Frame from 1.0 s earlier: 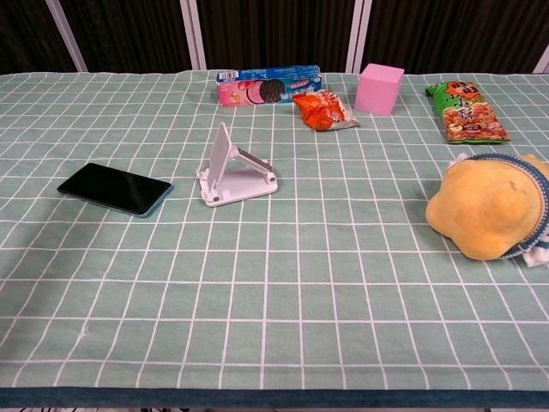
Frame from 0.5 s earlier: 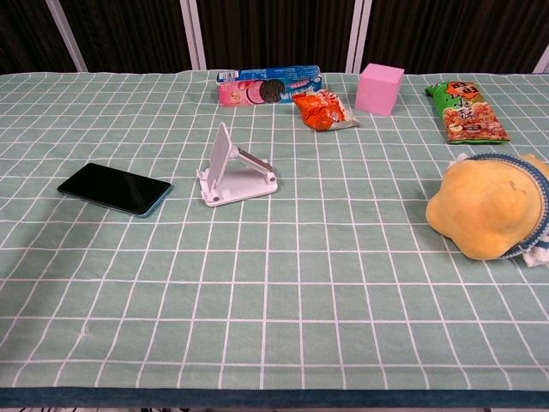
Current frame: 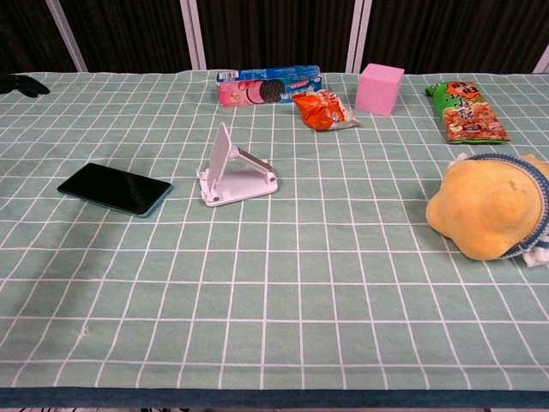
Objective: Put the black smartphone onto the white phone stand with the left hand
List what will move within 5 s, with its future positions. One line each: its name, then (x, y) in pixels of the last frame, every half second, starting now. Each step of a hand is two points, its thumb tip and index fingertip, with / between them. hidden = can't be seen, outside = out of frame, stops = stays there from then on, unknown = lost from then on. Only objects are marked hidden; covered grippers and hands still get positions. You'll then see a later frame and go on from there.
black smartphone: (115, 190) (115, 190) (115, 190) (115, 190) (115, 190) (115, 190) (114, 191) (111, 191) (113, 187) (118, 173) (138, 129)
left robot hand: (0, 148)/(49, 92) (51, 175)/(98, 124) (81, 186)/(127, 143) (96, 201)/(141, 161) (101, 208)/(142, 167) (100, 213)/(139, 174) (101, 212)/(137, 176) (98, 210)/(136, 178) (99, 207)/(139, 173) (103, 192)/(142, 156) (129, 154)/(156, 107)

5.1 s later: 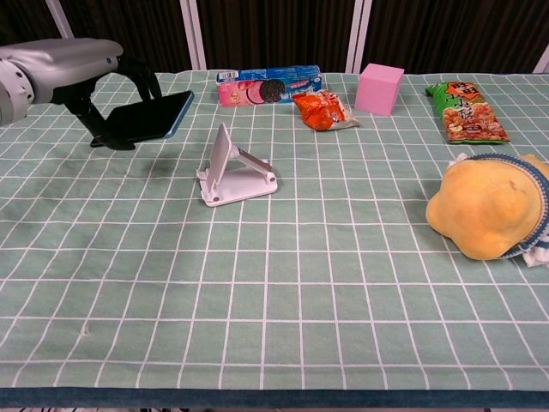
black smartphone: (142, 120) (180, 114) (201, 114) (210, 120) (216, 126) (217, 130) (219, 133) (219, 134) (218, 133) stops
left robot hand: (134, 147)/(159, 97) (182, 138)/(189, 94) (207, 132)/(202, 94) (216, 135)/(211, 100) (222, 141)/(218, 105) (223, 145)/(220, 109) (226, 147)/(223, 111) (226, 149)/(222, 111) (222, 147)/(219, 112) (217, 143)/(218, 113) (210, 144)/(214, 110)

